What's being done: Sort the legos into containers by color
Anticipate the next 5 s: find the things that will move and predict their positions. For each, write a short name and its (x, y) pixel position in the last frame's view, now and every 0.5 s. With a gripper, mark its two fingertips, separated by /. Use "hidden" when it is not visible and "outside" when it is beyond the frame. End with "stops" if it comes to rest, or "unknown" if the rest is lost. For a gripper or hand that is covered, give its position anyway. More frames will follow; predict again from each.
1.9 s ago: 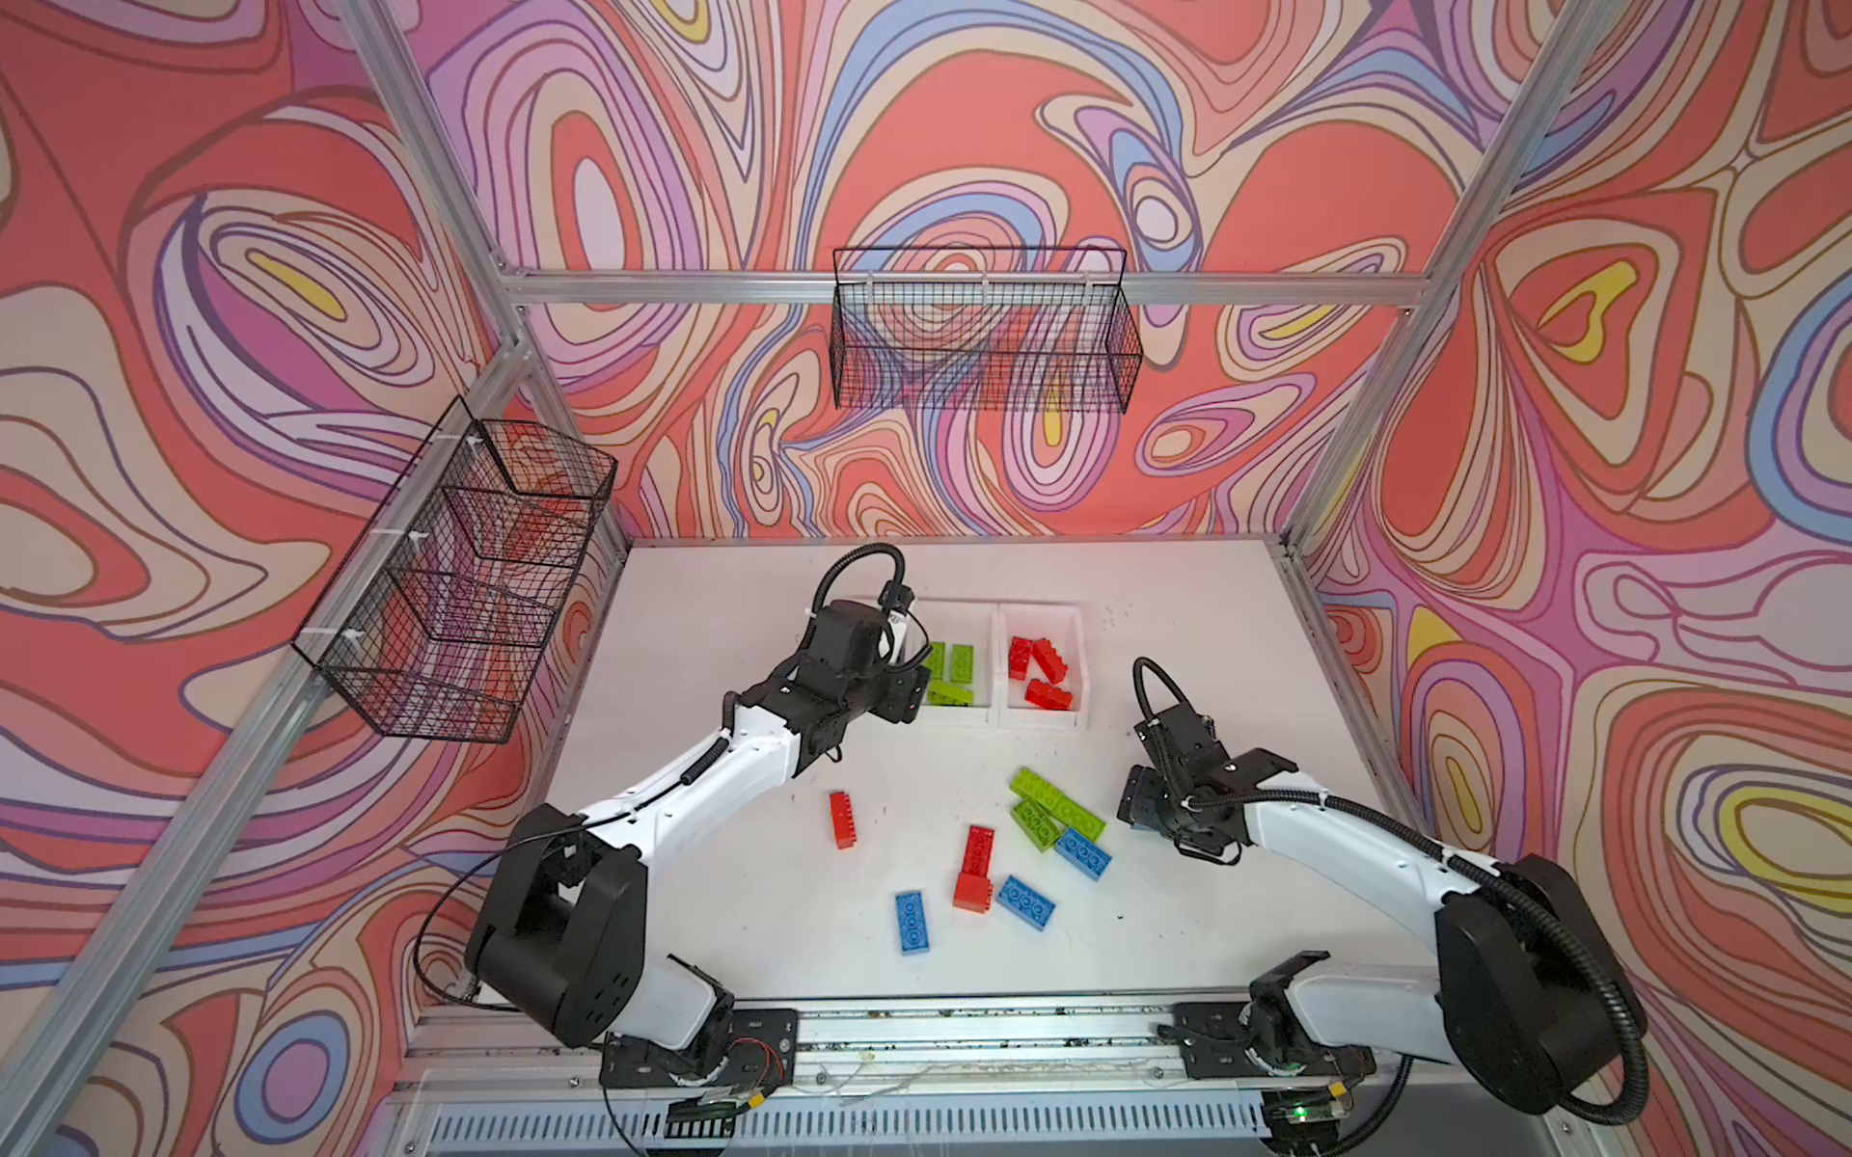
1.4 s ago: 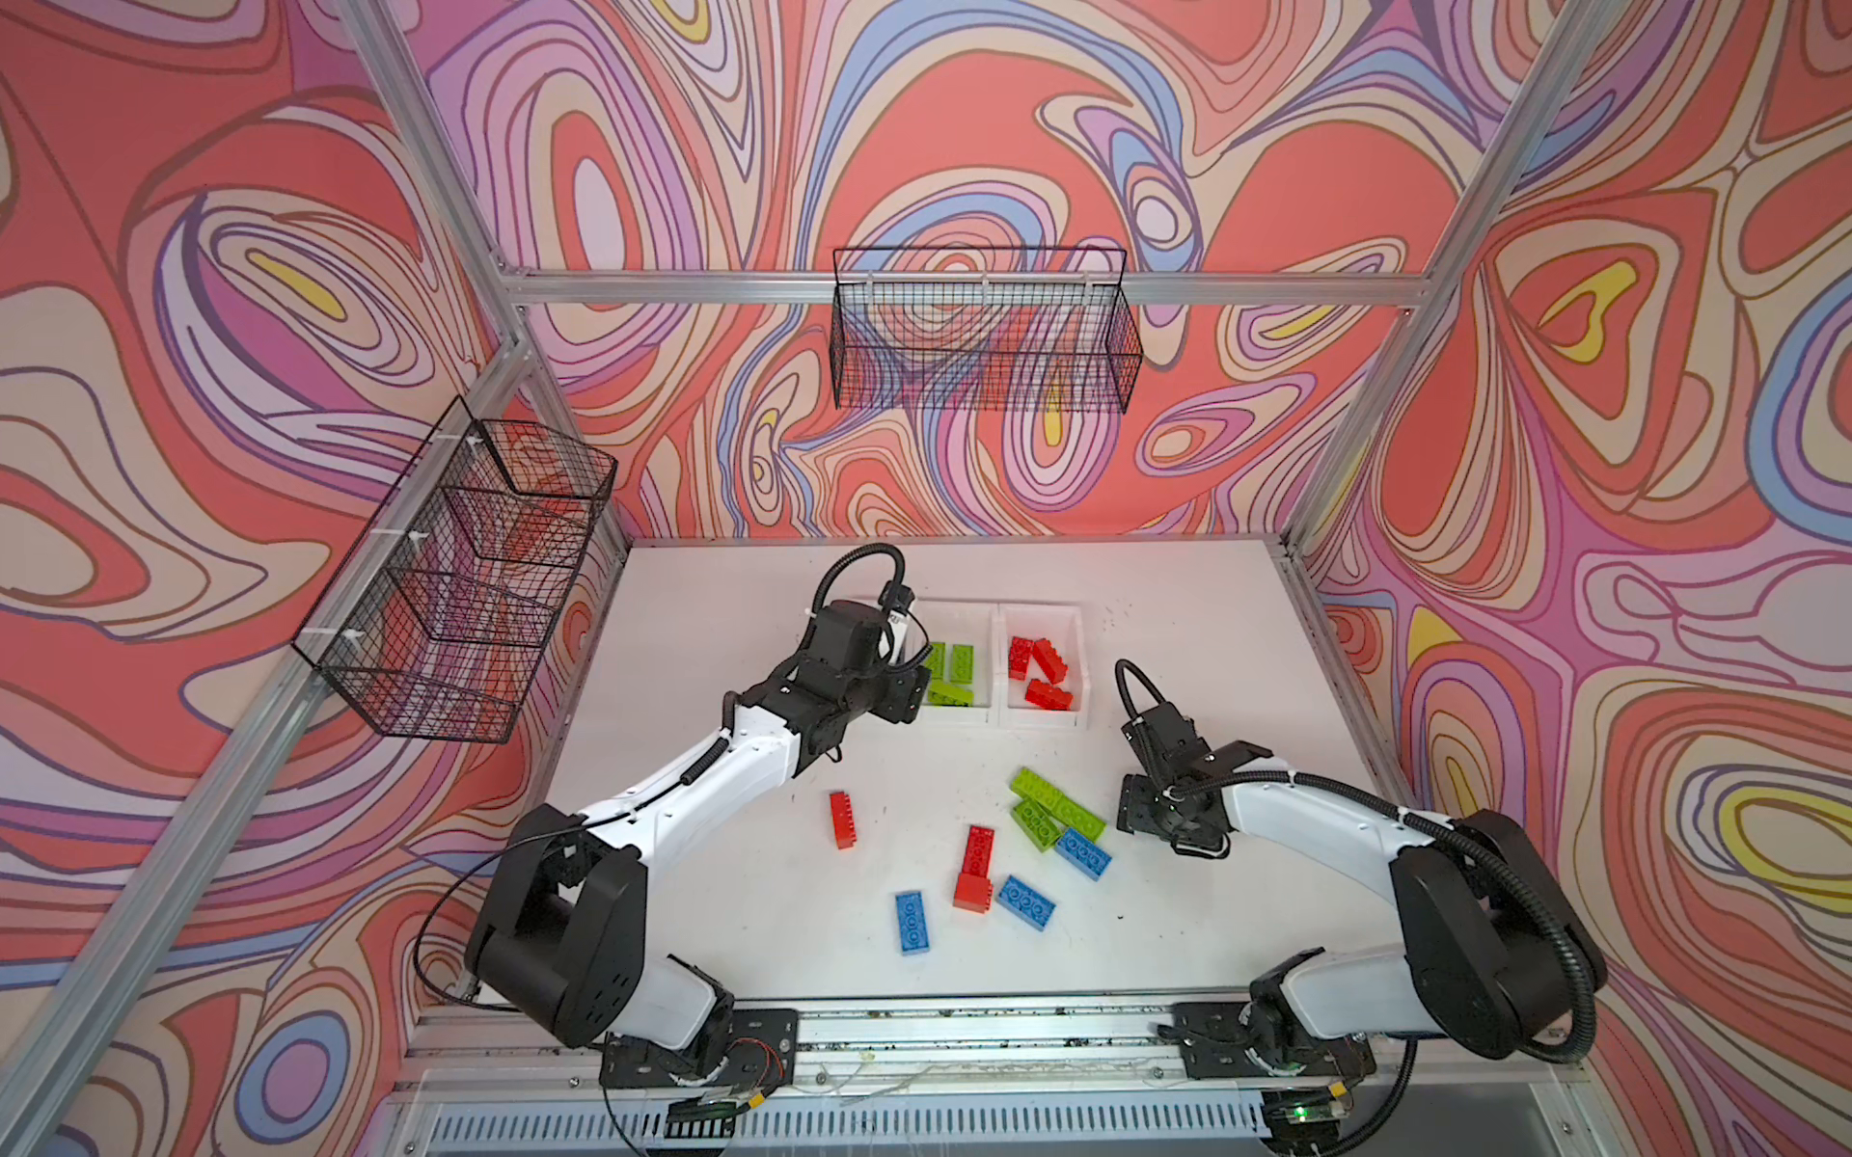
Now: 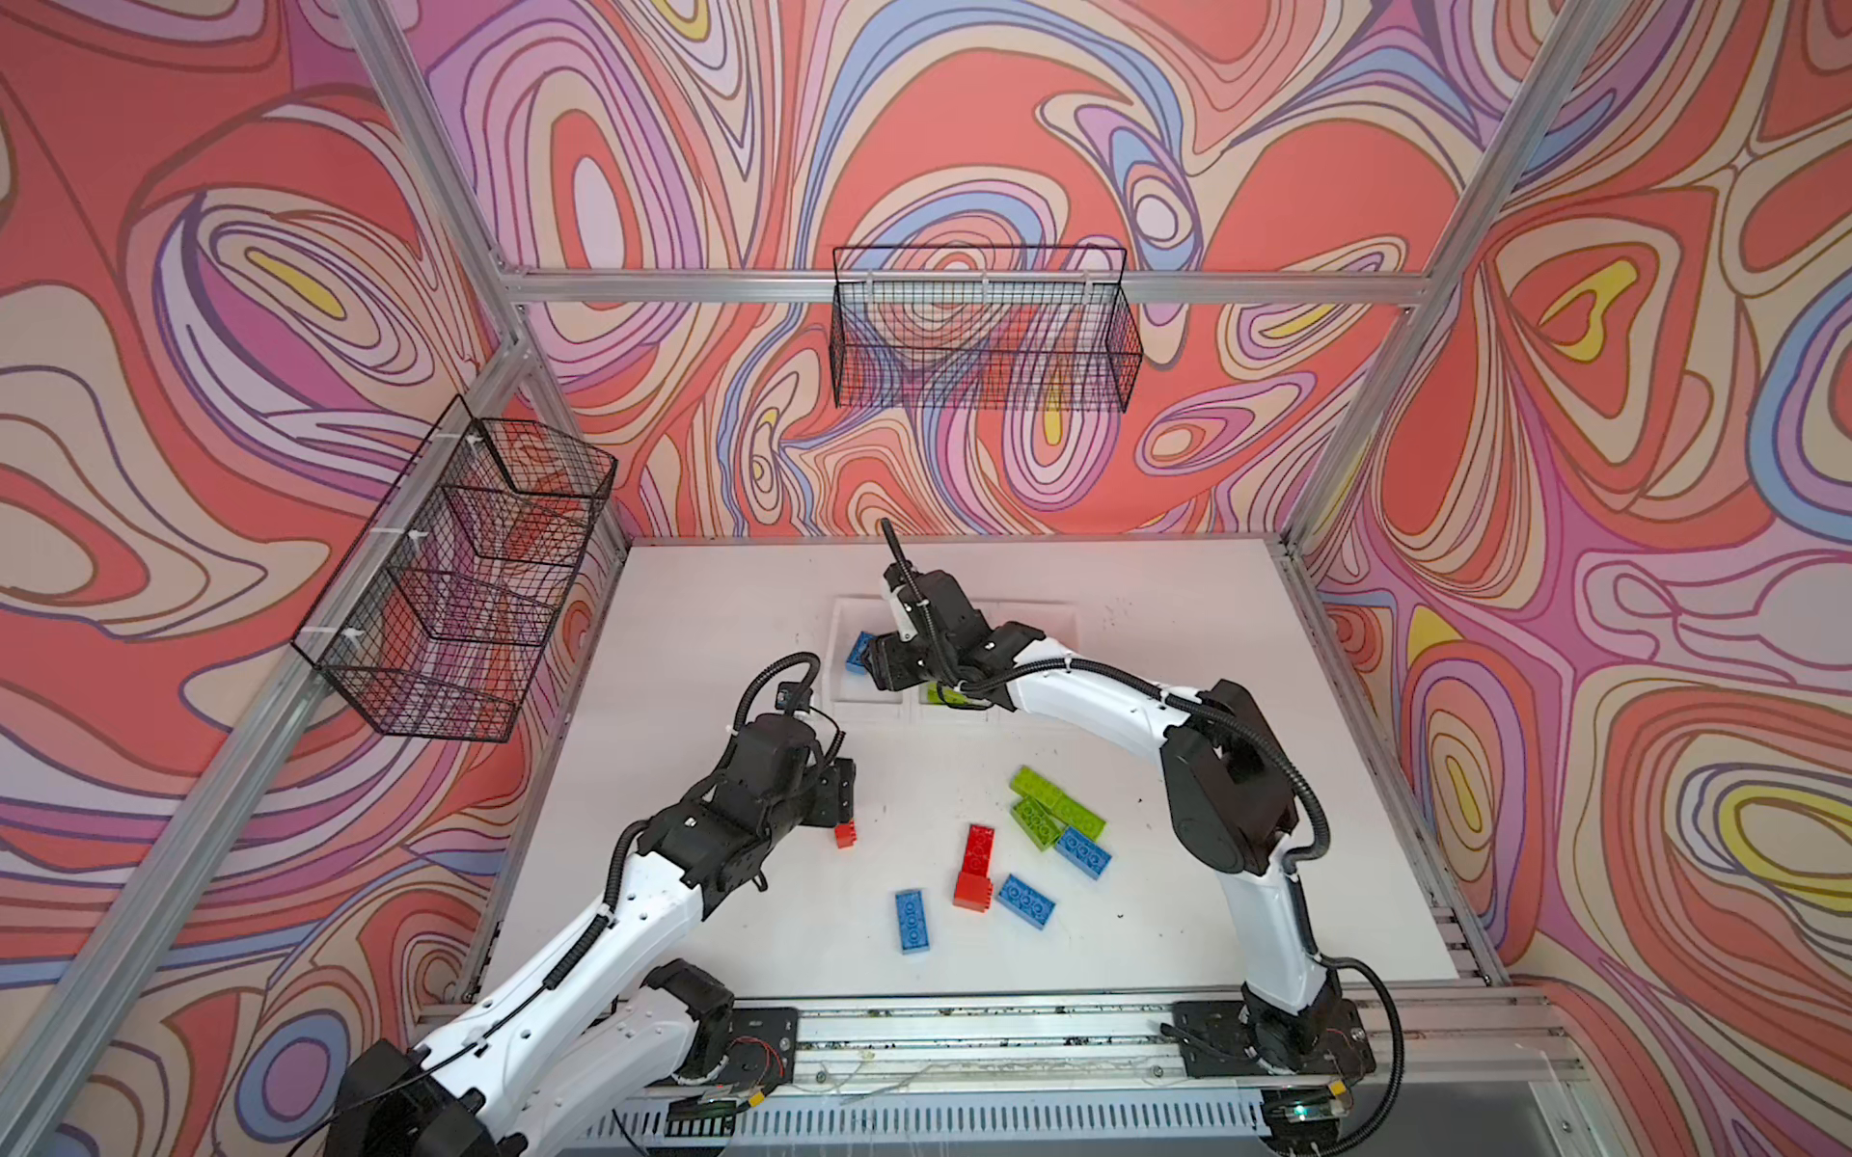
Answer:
long red lego brick: (842, 819) (842, 819) (842, 819) (846, 817) hidden hidden hidden (1036, 659) stops
left gripper: (828, 824)/(854, 804) (828, 830)/(860, 824) (830, 833)/(865, 827) (837, 827)/(863, 823) (883, 764)/(901, 750) (912, 711)/(927, 688) (912, 691)/(929, 663) (912, 670)/(931, 638) (903, 676)/(923, 643) (897, 686)/(917, 654) (895, 698)/(916, 666)
right gripper: (877, 686)/(871, 659) (880, 688)/(871, 651) (992, 657)/(990, 619) (1030, 677)/(1029, 638) (1067, 715)/(1069, 676) (1071, 748)/(1075, 712) (1053, 770)/(1059, 736) (1035, 792)/(1043, 760) (1024, 805)/(1036, 773) (1021, 808)/(1035, 778) (1014, 791)/(1027, 768)

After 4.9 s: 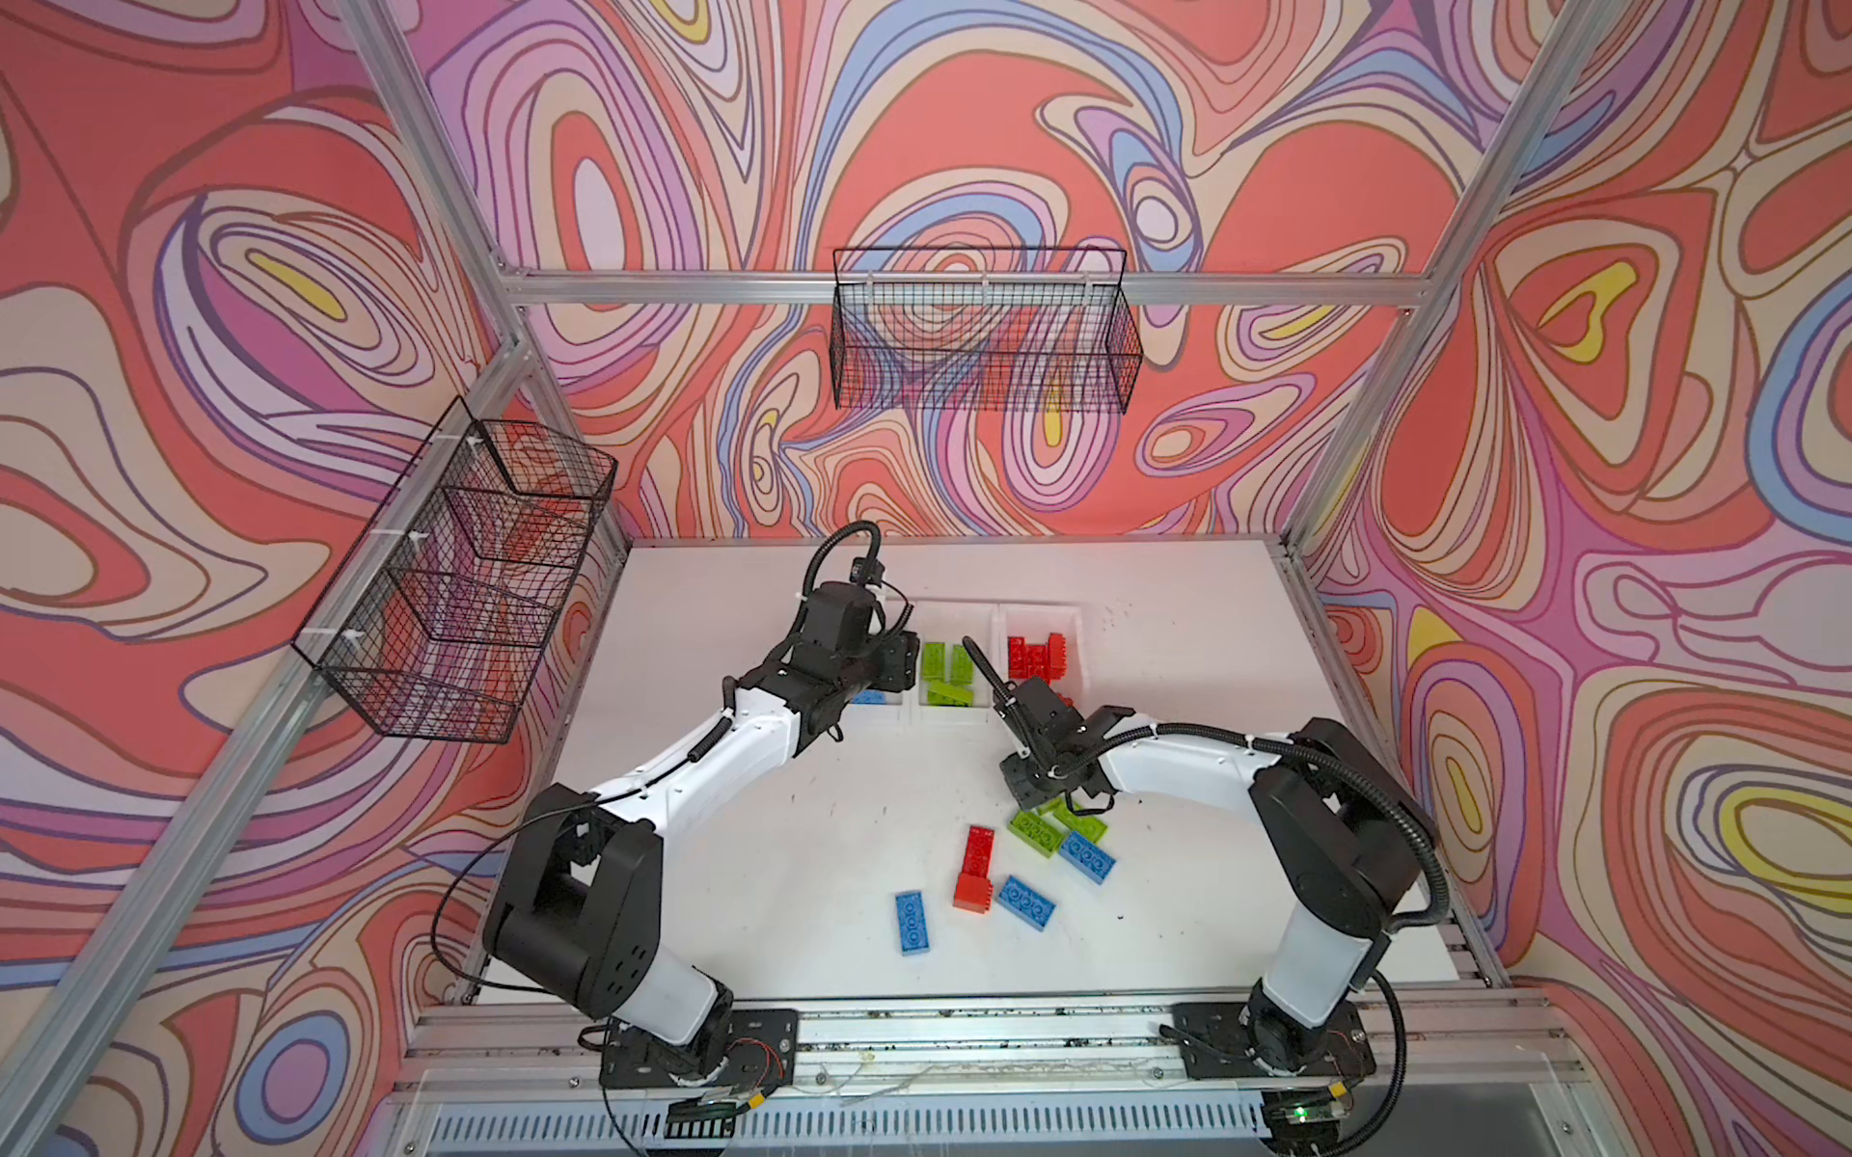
blue lego brick: (912, 920) (912, 920) (912, 920) (912, 920) hidden hidden hidden hidden hidden (871, 671) (871, 671)
long red lego brick: (978, 850) (978, 850) (978, 850) (978, 850) (978, 850) (978, 850) (978, 850) (978, 850) (978, 850) (978, 850) (997, 794)
left gripper: (897, 688)/(917, 657) (888, 734)/(909, 702) (878, 779)/(901, 748) (874, 829)/(899, 801) (890, 897)/(925, 884) (900, 940)/(932, 937) (877, 888)/(900, 876) (871, 752)/(896, 744) (864, 670)/(890, 662) (853, 666)/(879, 655) (838, 690)/(862, 674)
right gripper: (1019, 801)/(1033, 778) (996, 751)/(1003, 726) (973, 700)/(973, 675) (965, 659)/(959, 632) (1013, 659)/(1009, 626) (1047, 671)/(1045, 633) (1056, 691)/(1056, 654) (1009, 776)/(1016, 742) (974, 834)/(991, 809) (958, 853)/(987, 844) (979, 797)/(1005, 787)

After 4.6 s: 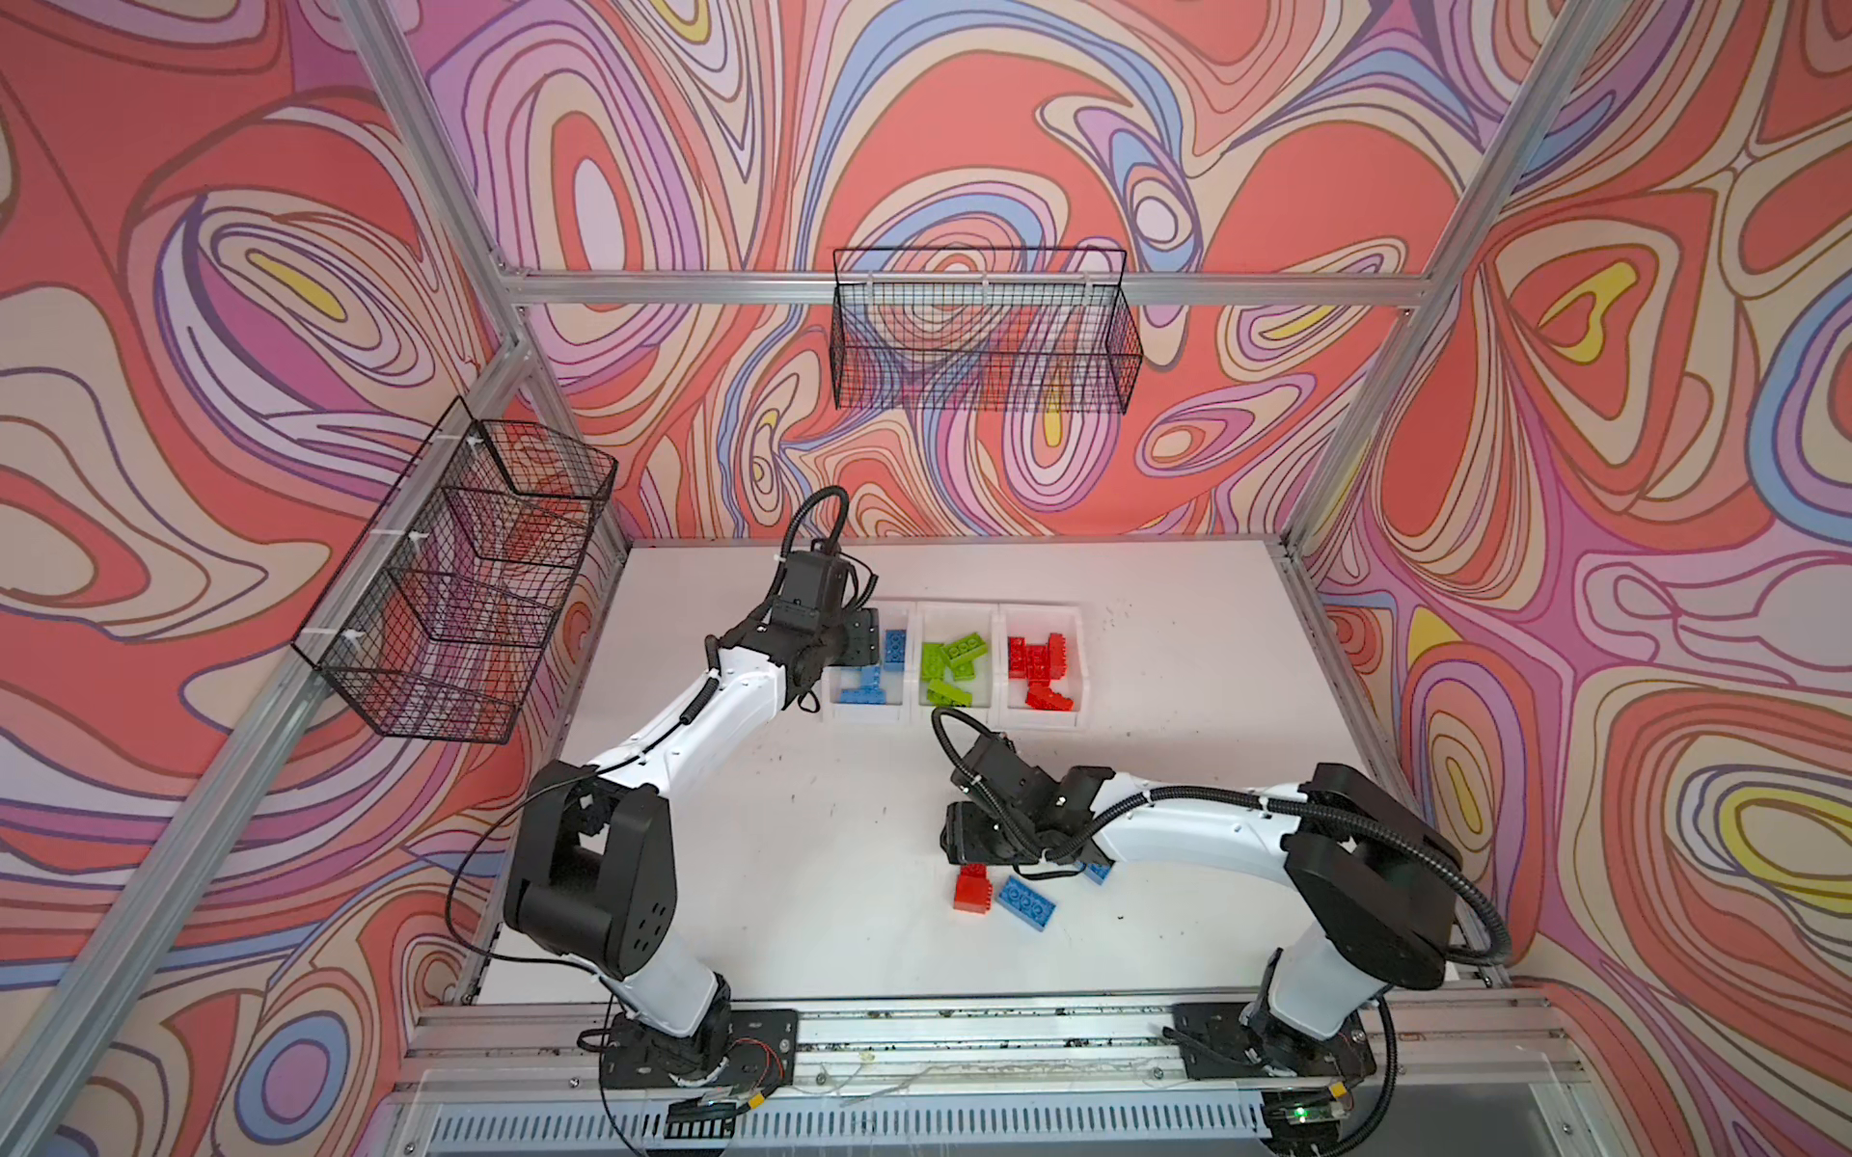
long red lego brick: (978, 850) (1001, 780) (1025, 710) (1042, 665) stops
left gripper: (851, 665)/(877, 654) (835, 696)/(859, 679) (820, 728)/(841, 705) (805, 767)/(825, 738) (848, 795)/(870, 760) (885, 832)/(911, 801) (919, 875)/(949, 855) (952, 917)/(987, 908) (980, 846)/(1006, 832) (1007, 775)/(1024, 755) (970, 754)/(989, 730)
right gripper: (955, 856)/(987, 850) (985, 782)/(1009, 771) (1015, 707)/(1031, 692) (1036, 648)/(1047, 631) (1046, 644)/(1054, 614) (1064, 651)/(1070, 616) (1088, 667)/(1094, 631) (1111, 683)/(1117, 645) (1117, 694)/(1123, 657) (1123, 706)/(1129, 668) (1096, 742)/(1102, 706)

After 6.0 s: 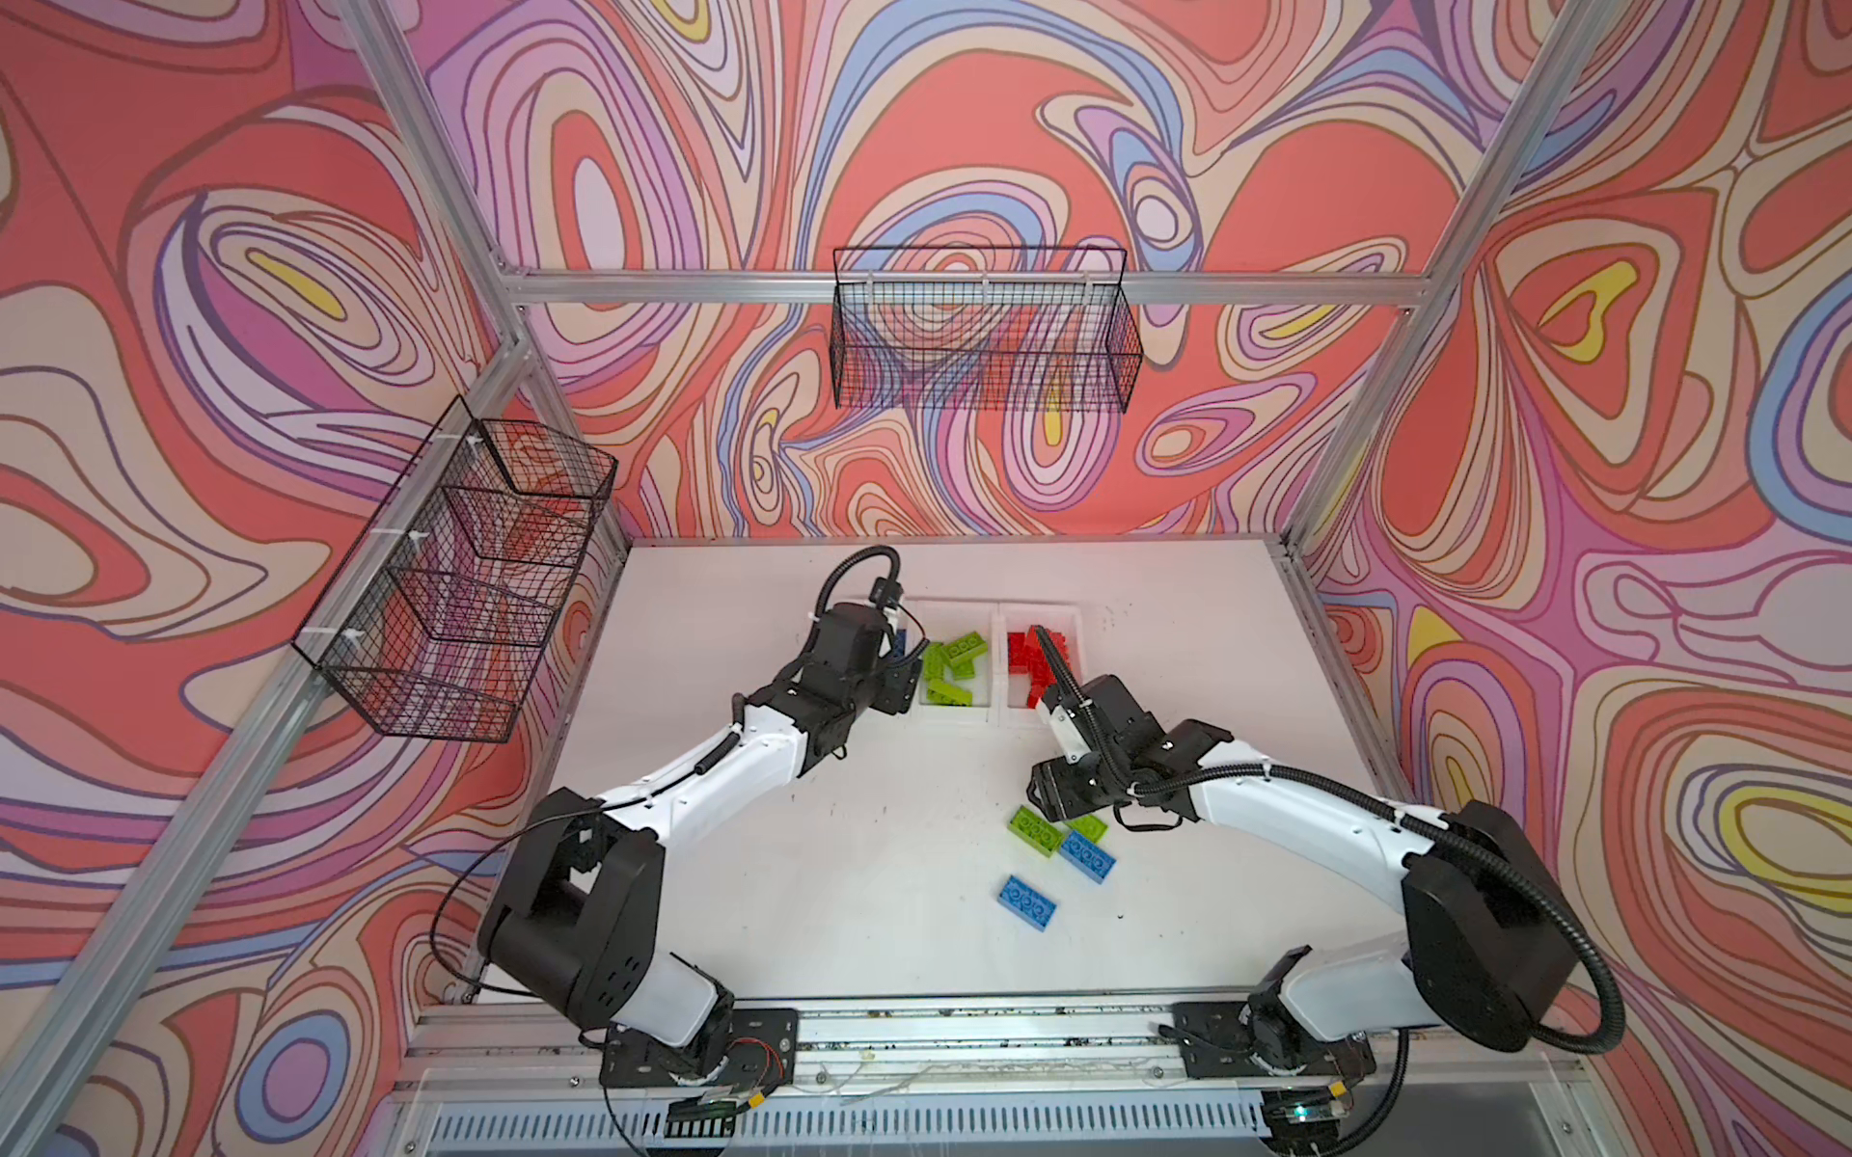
green lego brick: (1033, 830) hidden hidden hidden hidden (958, 677) stops
blue lego brick: (1024, 902) (1024, 902) (1024, 902) (1024, 902) (1024, 902) (1024, 902) (1024, 904) (1024, 906) (1024, 908) (966, 793) (909, 677)
left gripper: (897, 712)/(917, 680) (888, 718)/(908, 686) (878, 724)/(899, 692) (868, 731)/(888, 699) (852, 761)/(876, 727) (868, 815)/(902, 780) (911, 860)/(948, 828) (957, 896)/(989, 868) (1004, 931)/(1030, 908) (949, 824)/(972, 798) (894, 717)/(915, 688)
right gripper: (1042, 816)/(1047, 781) (1033, 828)/(1041, 795) (1025, 840)/(1035, 810) (1011, 830)/(1017, 802) (978, 727)/(972, 703) (973, 679)/(968, 648) (1005, 680)/(1002, 645) (1051, 690)/(1051, 653) (1097, 700)/(1100, 662) (1092, 726)/(1097, 688) (1088, 752)/(1094, 714)

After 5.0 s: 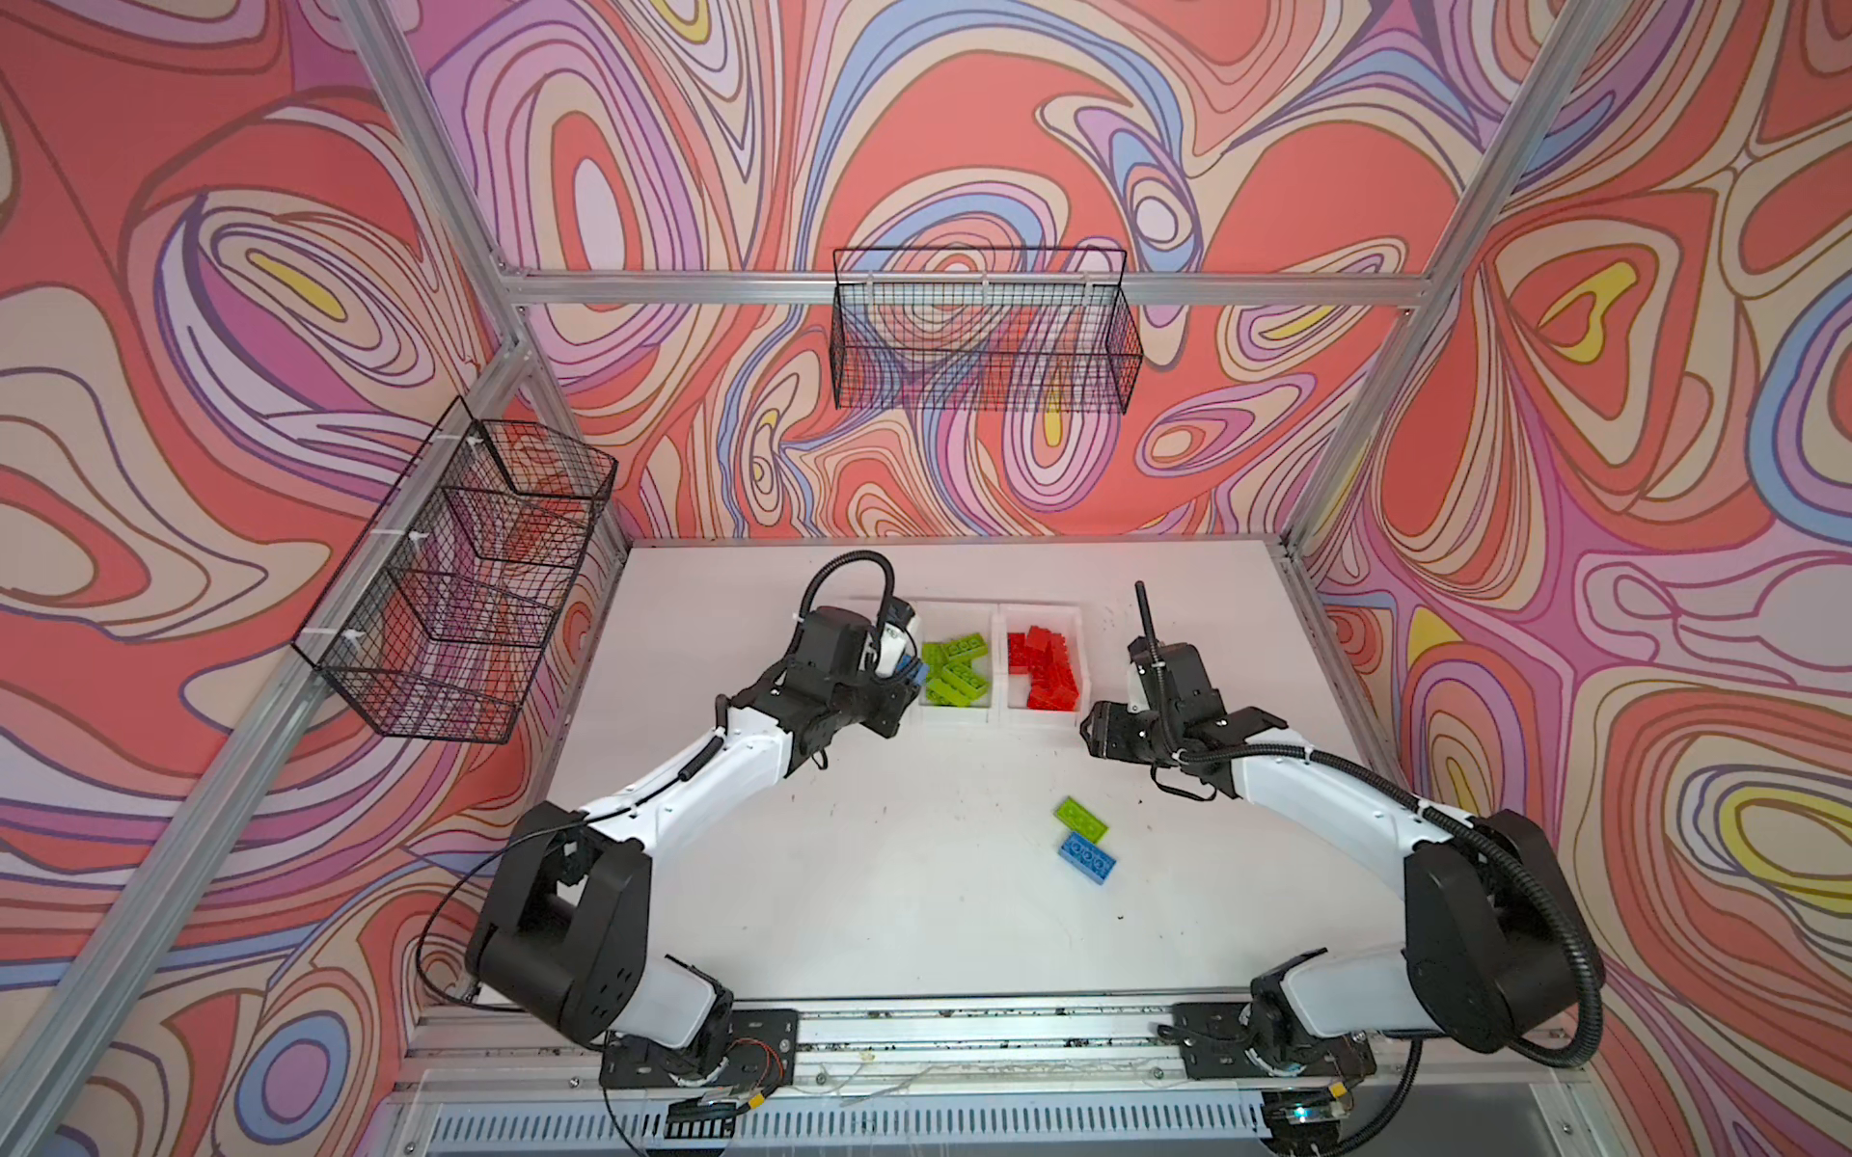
blue lego brick: (1085, 856) (1085, 856) (1085, 856) (1085, 856) hidden hidden hidden hidden (865, 668) stops
left gripper: (894, 717)/(915, 688) (874, 693)/(899, 674) (854, 668)/(883, 659) (851, 688)/(877, 674) (851, 688)/(877, 674) (851, 688)/(877, 674) (839, 720)/(862, 694) (799, 801)/(819, 764) (813, 810)/(836, 772) (912, 820)/(947, 782) (990, 831)/(1032, 809)
right gripper: (1088, 752)/(1094, 714) (1088, 781)/(1097, 745) (1088, 810)/(1100, 775) (1071, 874)/(1085, 839) (1053, 882)/(1065, 848) (1056, 876)/(1065, 850) (1007, 804)/(1004, 775) (877, 694)/(871, 668) (871, 654)/(862, 619) (1018, 634)/(1014, 595) (1124, 691)/(1128, 650)

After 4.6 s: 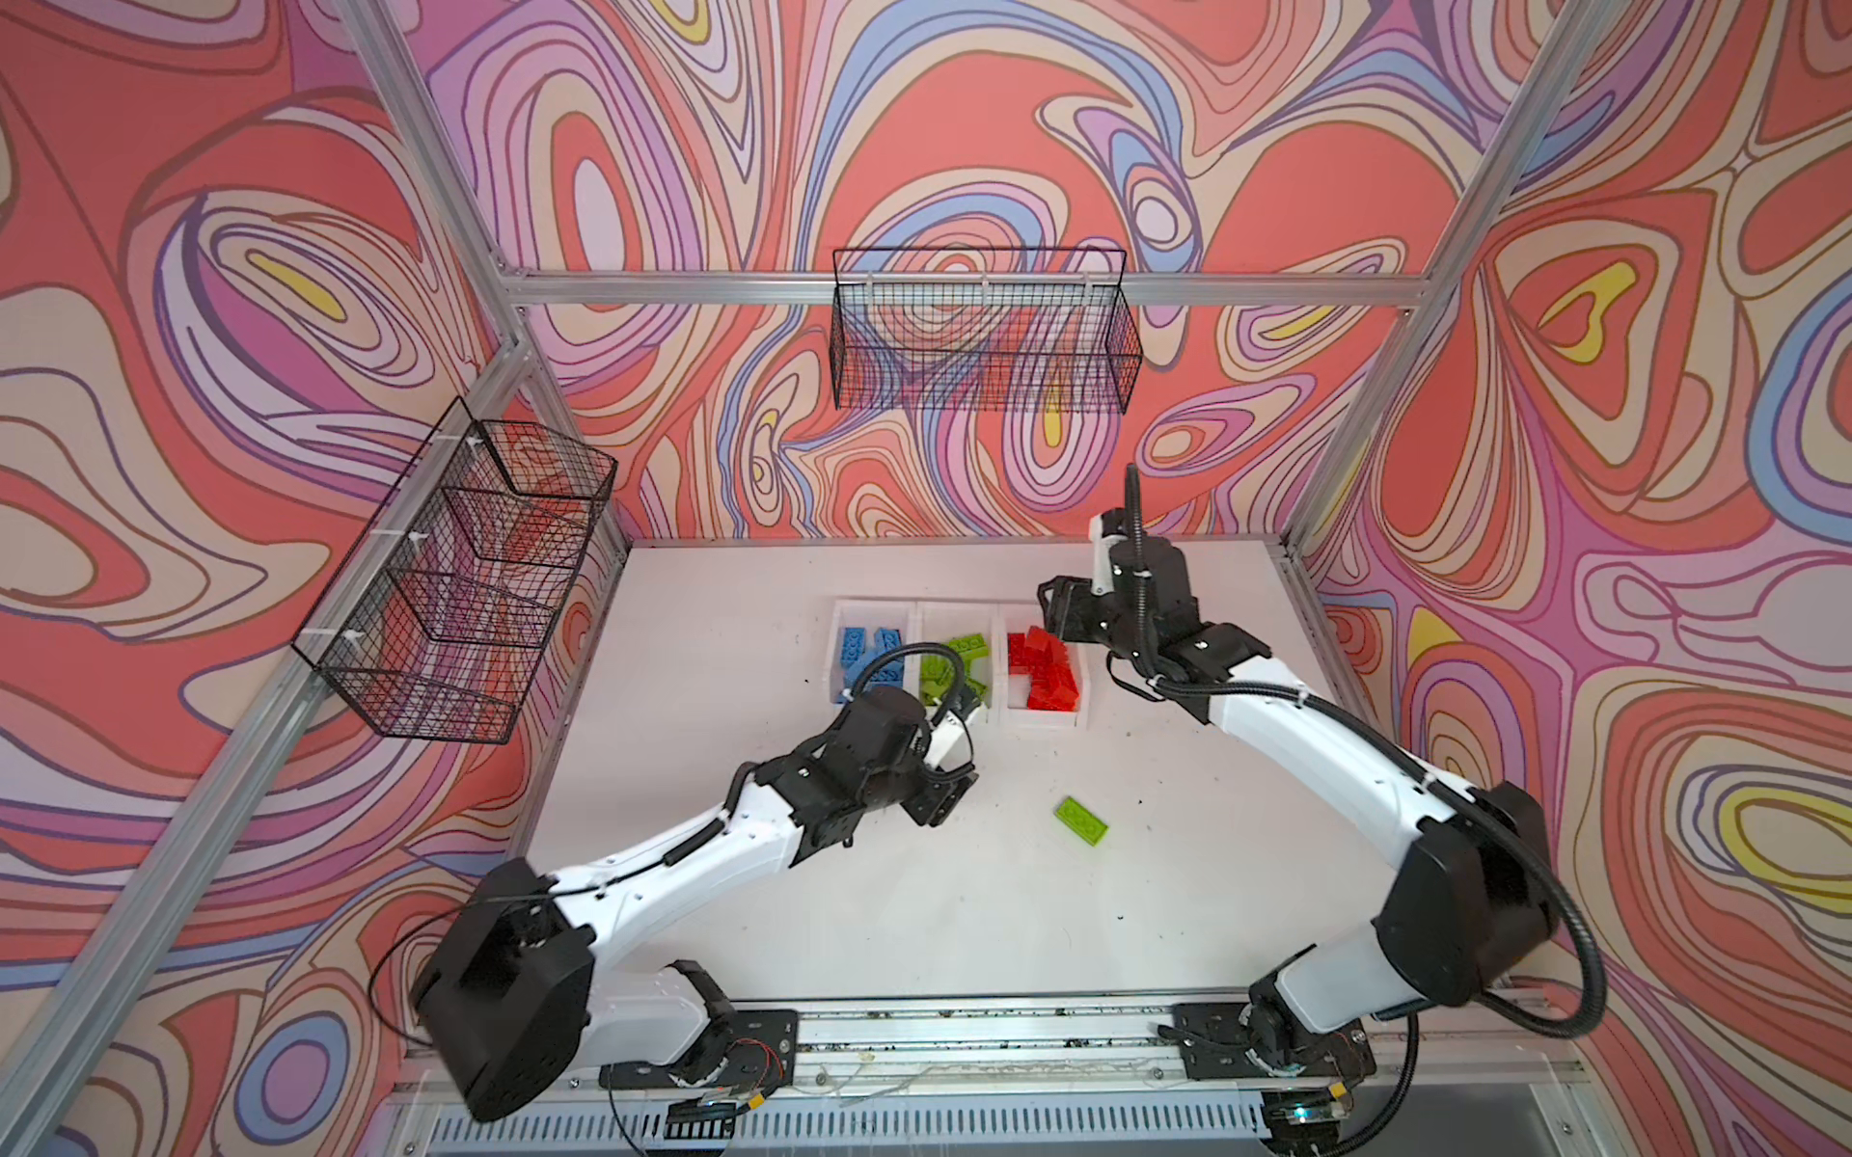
green lego brick: (1079, 819) (1079, 819) (1082, 821) (1082, 821) (1084, 820) (1082, 819) hidden (967, 665) stops
left gripper: (932, 821)/(969, 784) (1004, 833)/(1047, 816) (1047, 836)/(1088, 819) (1062, 841)/(1091, 816) (1070, 837)/(1090, 813) (1034, 787)/(1055, 765) (949, 671)/(972, 654) (946, 674)/(975, 648) (776, 706)/(802, 688) (754, 738)/(787, 726) (741, 758)/(778, 749)
right gripper: (1047, 631)/(1045, 590) (1143, 706)/(1149, 665) (1157, 709)/(1163, 668) (1165, 716)/(1171, 673) (1167, 719)/(1173, 677) (1167, 718)/(1172, 678) (1160, 720)/(1166, 680) (1160, 720)/(1166, 680) (1178, 726)/(1189, 686) stops

